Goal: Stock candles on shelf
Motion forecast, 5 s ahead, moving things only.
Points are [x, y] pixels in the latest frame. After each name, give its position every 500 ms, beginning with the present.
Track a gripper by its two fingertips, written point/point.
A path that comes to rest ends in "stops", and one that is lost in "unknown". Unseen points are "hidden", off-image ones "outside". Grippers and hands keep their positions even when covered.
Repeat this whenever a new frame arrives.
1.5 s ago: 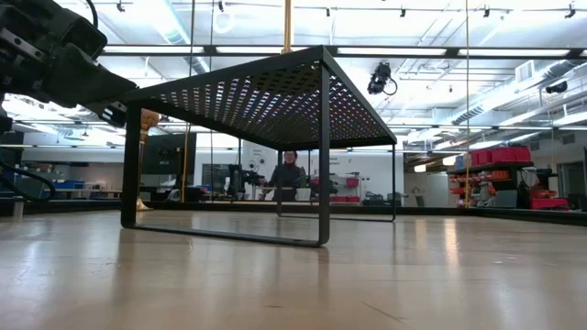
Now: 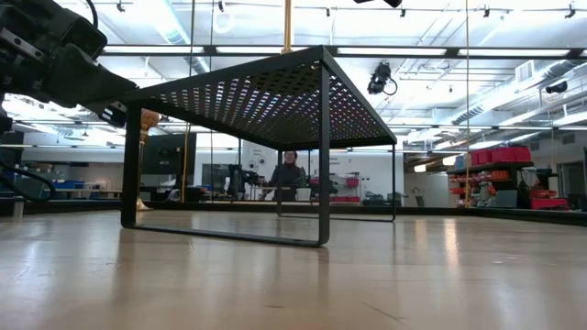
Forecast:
robot's right gripper: outside/[357, 1] outside/[357, 1] outside/[359, 2] outside outside outside outside outside outside outside outside/[412, 6]

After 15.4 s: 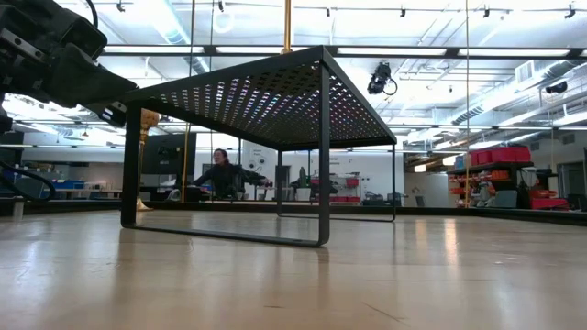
dark glass jar candle: hidden hidden [392, 39] [364, 77] [343, 98] [331, 110] [325, 117] stops
robot's right gripper: outside outside/[415, 3] [386, 35]/[377, 56] [350, 77]/[351, 89] [334, 107]/[340, 116] [319, 111]/[329, 120] [318, 119]/[328, 127] [312, 115]/[324, 125] [311, 116]/[323, 125] [311, 116]/[323, 126] [312, 107]/[324, 119]

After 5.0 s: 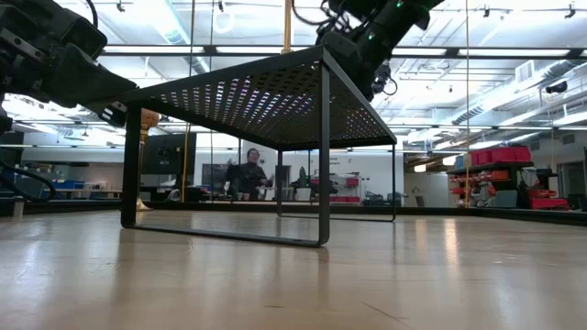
robot's right gripper: [312, 107]/[324, 119] [338, 84]/[345, 103] [352, 115]/[355, 127] [346, 115]/[348, 121] [346, 118]/[347, 120] [346, 119]/[347, 120] [345, 118]/[346, 119] [345, 117]/[346, 119] [345, 117]/[345, 118] [347, 105]/[347, 106] [356, 65]/[356, 67]

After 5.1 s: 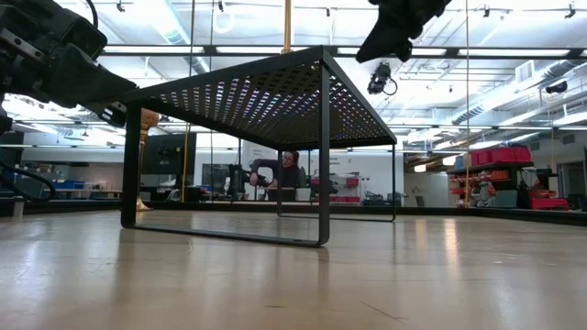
robot's right gripper: [358, 59]/[358, 60] [387, 68]/[387, 69] [402, 61]/[402, 62] [398, 56]/[398, 58] [406, 39]/[405, 41] [424, 5]/[423, 8] outside outside outside outside outside

